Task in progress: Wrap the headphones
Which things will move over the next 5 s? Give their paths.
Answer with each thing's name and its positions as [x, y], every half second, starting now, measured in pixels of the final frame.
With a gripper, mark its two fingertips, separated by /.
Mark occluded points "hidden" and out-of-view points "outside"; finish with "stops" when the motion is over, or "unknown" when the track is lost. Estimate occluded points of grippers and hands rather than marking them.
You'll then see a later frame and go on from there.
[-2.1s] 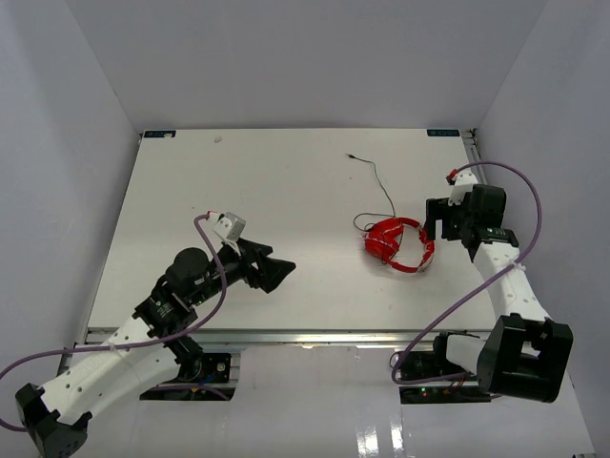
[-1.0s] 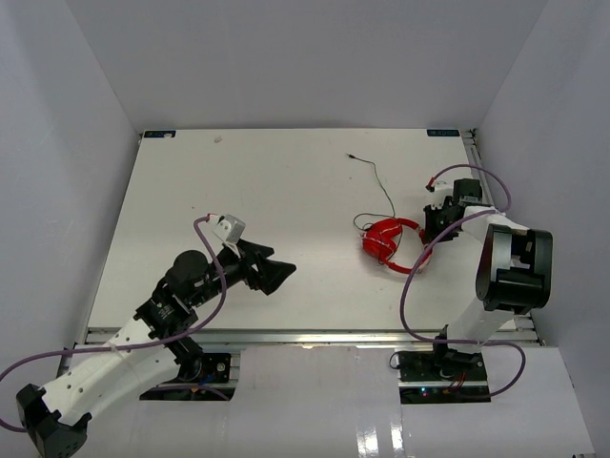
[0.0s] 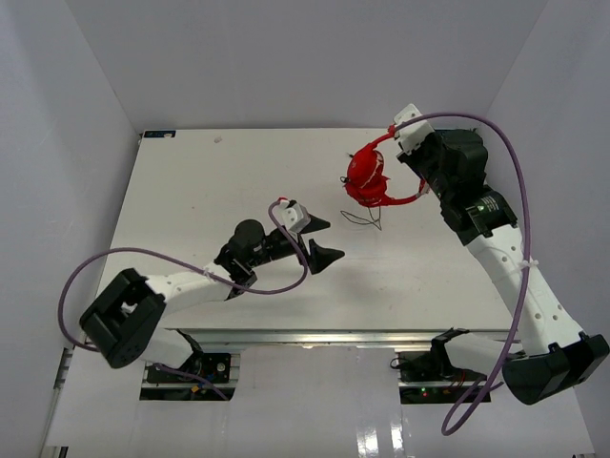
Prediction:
red wired headphones: [384, 172] [374, 170] [381, 158] [388, 164] [373, 244] [374, 242] [354, 222] [346, 207] [342, 189] [354, 159] [360, 145]
robot's left gripper: [331, 225]/[344, 252] [368, 198]/[384, 223] [374, 212]/[378, 219] [371, 227]/[371, 227] [337, 207]/[337, 207] [333, 222]/[333, 222] [347, 199]/[347, 199] [359, 218]/[359, 217] [371, 215]/[380, 210] [349, 257]/[361, 268] [348, 252]/[359, 265]
robot's right gripper: [416, 142]/[418, 141] [410, 147]/[411, 147] [432, 122]/[433, 122] [423, 132]/[424, 131] [382, 210]/[382, 209] [386, 203]/[387, 202] [378, 199]/[379, 198] [374, 184]/[375, 184] [375, 183]/[376, 183] [388, 155]/[389, 155] [390, 148]/[391, 148]

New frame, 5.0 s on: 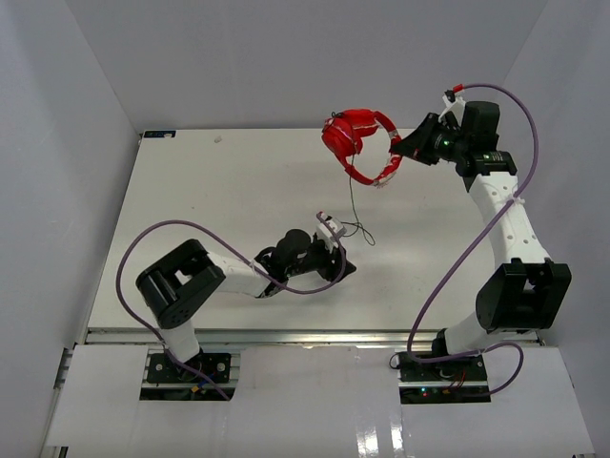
red wired headphones: [360, 145] [360, 147] [365, 141] [367, 141] [373, 140] [362, 192] [357, 229] [357, 199] [363, 159] [372, 157] [367, 201]
robot's left gripper: [345, 255]/[357, 267] [343, 240]/[360, 259] [369, 226]/[379, 236] [376, 232]/[376, 232] [350, 247]/[350, 247] [320, 194]/[320, 194] [303, 175]/[303, 175] [355, 214]/[355, 214] [360, 227]/[360, 227] [340, 215]/[340, 215] [336, 171]/[336, 171]
robot's right gripper: [392, 147]/[392, 148] [386, 145]/[387, 145] [389, 140]/[390, 140] [392, 139]/[393, 140] [397, 139]/[398, 139] [389, 159]/[389, 158] [383, 207]/[384, 206] [386, 183]/[387, 183] [394, 156]/[396, 156] [400, 152]/[400, 152] [391, 167]/[392, 167]

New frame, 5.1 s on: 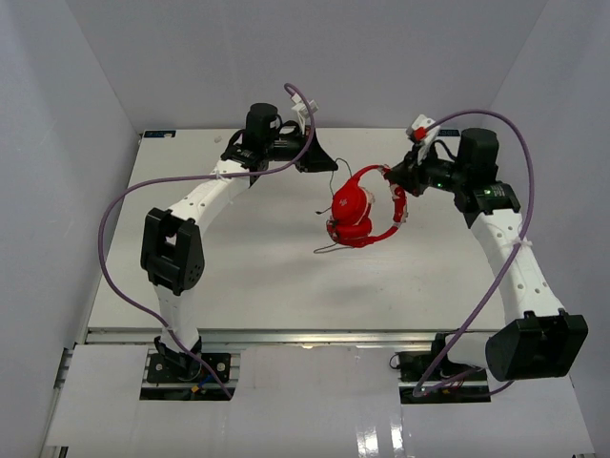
red wired headphones: [366, 207] [363, 213] [366, 182] [372, 143] [379, 147] [378, 185] [370, 203] [356, 201] [346, 200] [340, 213] [346, 217]
robot's left gripper: [337, 167]/[337, 167] [337, 173]/[337, 173] [377, 211]/[377, 211] [364, 239]/[364, 239] [340, 218]/[340, 218] [325, 183]/[325, 183] [332, 192]/[332, 192] [346, 182]/[346, 182] [349, 202]/[349, 202] [344, 210]/[350, 208] [344, 202]/[355, 200]
robot's right gripper: [385, 173]/[386, 172] [395, 178]/[396, 178] [393, 166]/[394, 166] [402, 148]/[403, 148] [402, 141]/[403, 141] [396, 165]/[397, 163] [397, 170]/[398, 169] [387, 176]/[388, 175] [374, 179]/[375, 178] [373, 202]/[374, 202] [372, 206]/[373, 206]

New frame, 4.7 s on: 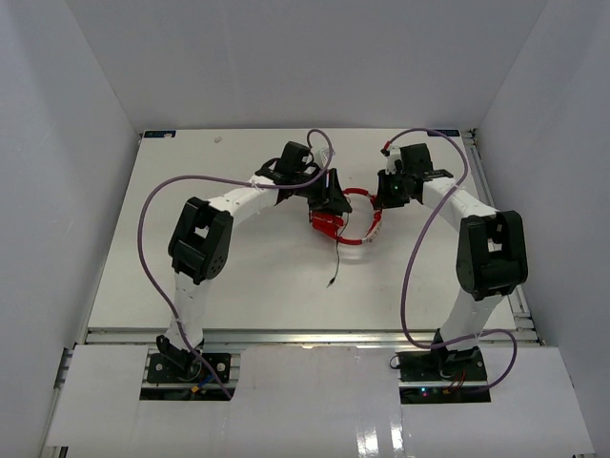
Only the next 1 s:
robot's left gripper: [342, 213]/[351, 210] [336, 197]/[350, 197] [298, 210]/[319, 220]
robot's right gripper: [374, 206]/[375, 205] [375, 207]/[376, 207] [373, 207]/[396, 205]

